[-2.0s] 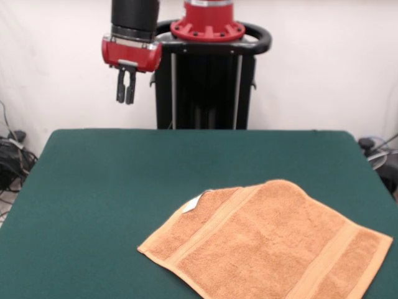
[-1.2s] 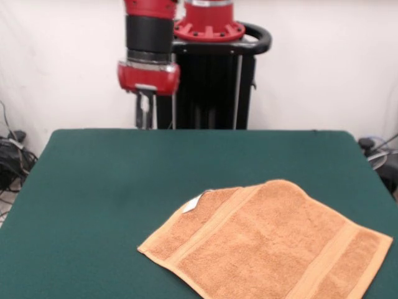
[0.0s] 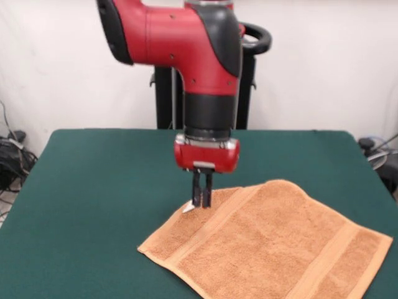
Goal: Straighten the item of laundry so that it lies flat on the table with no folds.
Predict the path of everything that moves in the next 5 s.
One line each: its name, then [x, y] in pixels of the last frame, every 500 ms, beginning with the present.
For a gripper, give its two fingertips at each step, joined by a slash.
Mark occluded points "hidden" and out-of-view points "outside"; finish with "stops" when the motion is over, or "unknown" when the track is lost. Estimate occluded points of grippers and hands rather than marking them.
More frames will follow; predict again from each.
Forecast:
orange towel: [269, 250] [269, 250] [269, 250] [269, 253] [267, 256] [263, 279] [260, 298] stops
gripper: [206, 210]/[206, 210] [253, 234]/[230, 230] [275, 253]/[251, 248] [270, 268]/[255, 264] [263, 269]/[263, 269] outside outside outside [272, 280]/[249, 271] [264, 260]/[242, 252] [256, 260]/[235, 252]

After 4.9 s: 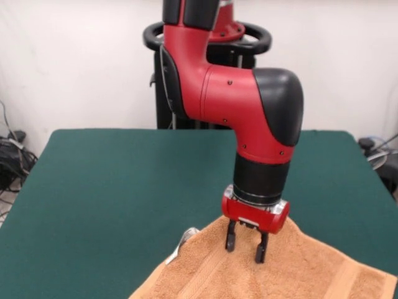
orange towel: [257, 297] [257, 297] [251, 289] [237, 266] [229, 258] [226, 254] [222, 245] stops
gripper: [256, 260]/[235, 252] [256, 259]/[235, 251] [252, 250]/[232, 242] [239, 234]/[220, 225] [229, 226]/[211, 217] [226, 222]/[208, 214] [210, 204]/[193, 196] [221, 197]/[203, 189] [223, 203]/[205, 195] [223, 226]/[204, 218] [223, 226]/[205, 217]

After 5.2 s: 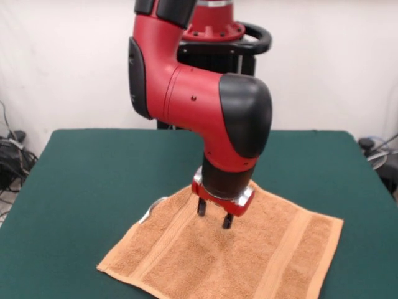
orange towel: [221, 246] [221, 246] [221, 245] [220, 239] [219, 228] [220, 220] [220, 220] [220, 220] [220, 220] [221, 219] [226, 214]
gripper: [223, 225]/[205, 216] [223, 224]/[205, 215] [222, 224]/[205, 214] [220, 221]/[203, 211] [217, 198]/[200, 190] [216, 189]/[200, 181] [216, 192]/[200, 183] [221, 185]/[205, 177] [231, 160]/[216, 153] [235, 162]/[220, 155] [276, 153]/[260, 147]

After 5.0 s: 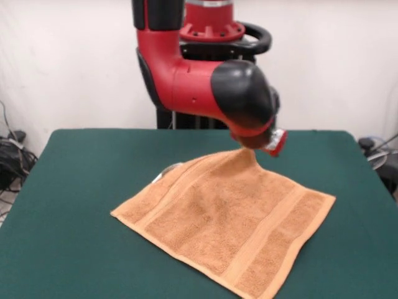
orange towel: [226, 214] [226, 214] [226, 214] [226, 214] [226, 215] [226, 218] [226, 226] [226, 237] [219, 238] stops
gripper: [265, 154]/[249, 147] [298, 172]/[281, 167] [303, 186]/[285, 181] [302, 187]/[285, 182] [304, 188]/[286, 183] [304, 194]/[285, 189] [307, 213]/[287, 208] [315, 246]/[292, 241] [305, 261]/[280, 256] [314, 271]/[289, 266] [335, 267]/[309, 262]

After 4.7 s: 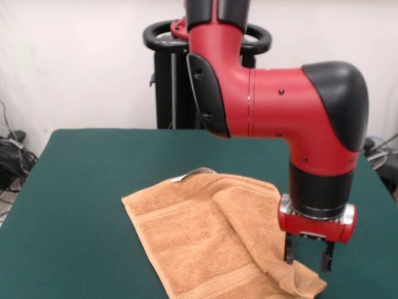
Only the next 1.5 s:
gripper: [324, 269]/[298, 264] [334, 261]/[308, 256] [324, 263]/[298, 256] [296, 261]/[271, 251]

